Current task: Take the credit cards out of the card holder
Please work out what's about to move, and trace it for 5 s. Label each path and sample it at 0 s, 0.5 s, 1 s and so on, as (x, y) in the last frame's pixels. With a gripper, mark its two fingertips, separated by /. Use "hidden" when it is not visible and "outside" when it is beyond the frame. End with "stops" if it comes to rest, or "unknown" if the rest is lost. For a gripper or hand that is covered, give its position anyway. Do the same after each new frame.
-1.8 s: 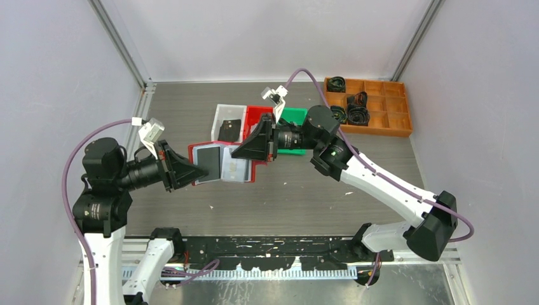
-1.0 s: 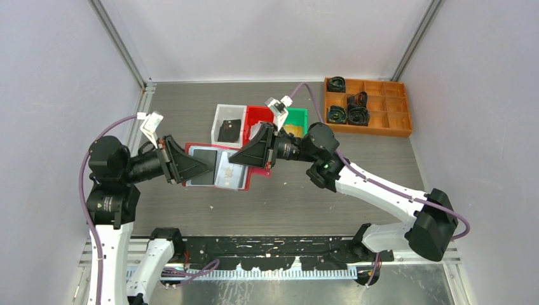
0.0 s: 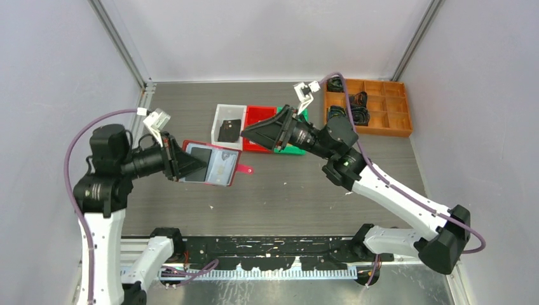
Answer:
black credit card: (198, 164) (199, 162) (203, 158) (203, 157) (203, 156) (208, 159) (211, 162) stops
robot's right gripper: (240, 133)/(244, 129) (208, 170)/(210, 170) (210, 167)/(210, 166) (212, 161)/(211, 161) (209, 163)/(209, 163) (217, 167)/(217, 167) (221, 167)/(221, 166) (225, 169)/(225, 168) (229, 173)/(227, 171) (222, 169)/(222, 165) (217, 169)/(217, 167)

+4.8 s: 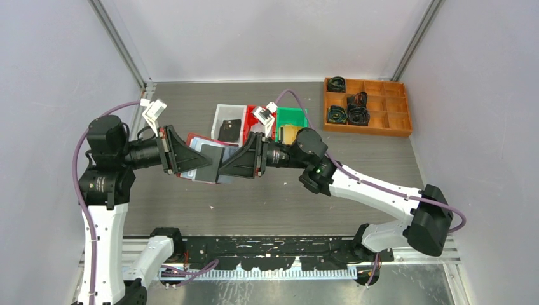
red card holder: (210, 159) (214, 160) (218, 161) (218, 161) (218, 161) (217, 160) (216, 160) (215, 164) (216, 170) stops
black credit card: (210, 163) (214, 164) (218, 164) (218, 164) (221, 163) (224, 163) (236, 164) (248, 143) (244, 107) (233, 120) (229, 128)
robot's right gripper: (219, 170)/(219, 166) (219, 169)/(219, 168) (228, 169)/(228, 169) (228, 167)/(227, 165) (230, 166)/(230, 166) (233, 166)/(232, 164) (232, 163)/(232, 163) (266, 143)/(266, 143) (245, 110)/(245, 110) (228, 113)/(228, 113) (225, 122)/(230, 124)

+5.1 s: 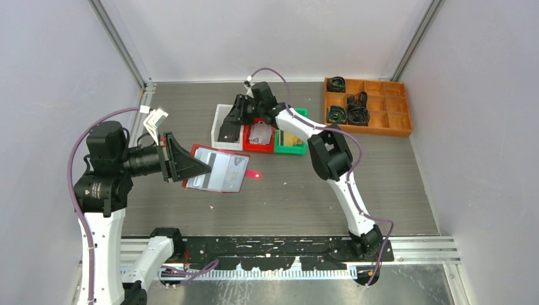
red card holder: (216, 169) (216, 170) (217, 175) (214, 193) (207, 186) (205, 180) stops
robot's left gripper: (210, 164)/(211, 166) (210, 165)/(211, 167) (212, 171)/(213, 172) (215, 188)/(216, 191) (206, 178)/(207, 182) (212, 193)/(215, 206) (191, 156)/(207, 172) (170, 157)/(191, 158) (174, 157)/(195, 155) (179, 149)/(202, 149) (179, 149)/(202, 149)
robot's right gripper: (225, 121)/(232, 123) (232, 114)/(240, 114) (242, 144)/(243, 147) (257, 159)/(262, 159) (270, 159)/(280, 161) (273, 161)/(285, 164) (298, 151)/(320, 156) (357, 147)/(379, 161) (358, 151)/(379, 162) (354, 144)/(376, 153) (352, 145)/(374, 153)

